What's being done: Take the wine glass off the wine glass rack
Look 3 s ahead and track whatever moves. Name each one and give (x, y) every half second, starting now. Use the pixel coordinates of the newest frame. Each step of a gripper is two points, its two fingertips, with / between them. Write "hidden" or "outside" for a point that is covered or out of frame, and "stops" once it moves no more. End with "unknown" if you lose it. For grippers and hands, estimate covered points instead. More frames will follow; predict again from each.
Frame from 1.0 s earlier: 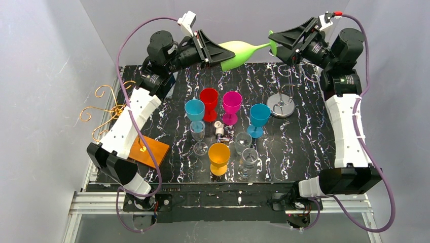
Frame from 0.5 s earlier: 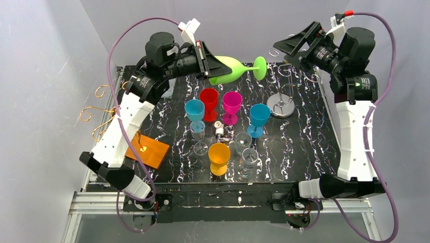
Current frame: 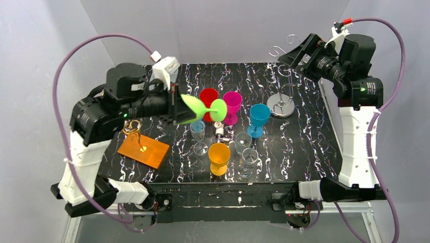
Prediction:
green plastic wine glass: (200, 109) (178, 137) (177, 155) (183, 160) (187, 160) stops
robot's left gripper: (197, 113)/(197, 113) (177, 142)/(177, 142) (186, 160)/(186, 160) (194, 163)/(194, 163) (194, 163)/(196, 164) (187, 150)/(205, 161) (186, 108)/(209, 115)
robot's right gripper: (280, 58)/(295, 68) (265, 63)/(282, 71) (265, 63)/(283, 71) (265, 66)/(283, 74) (266, 67)/(284, 75) (266, 67)/(284, 75) (268, 64)/(286, 72)

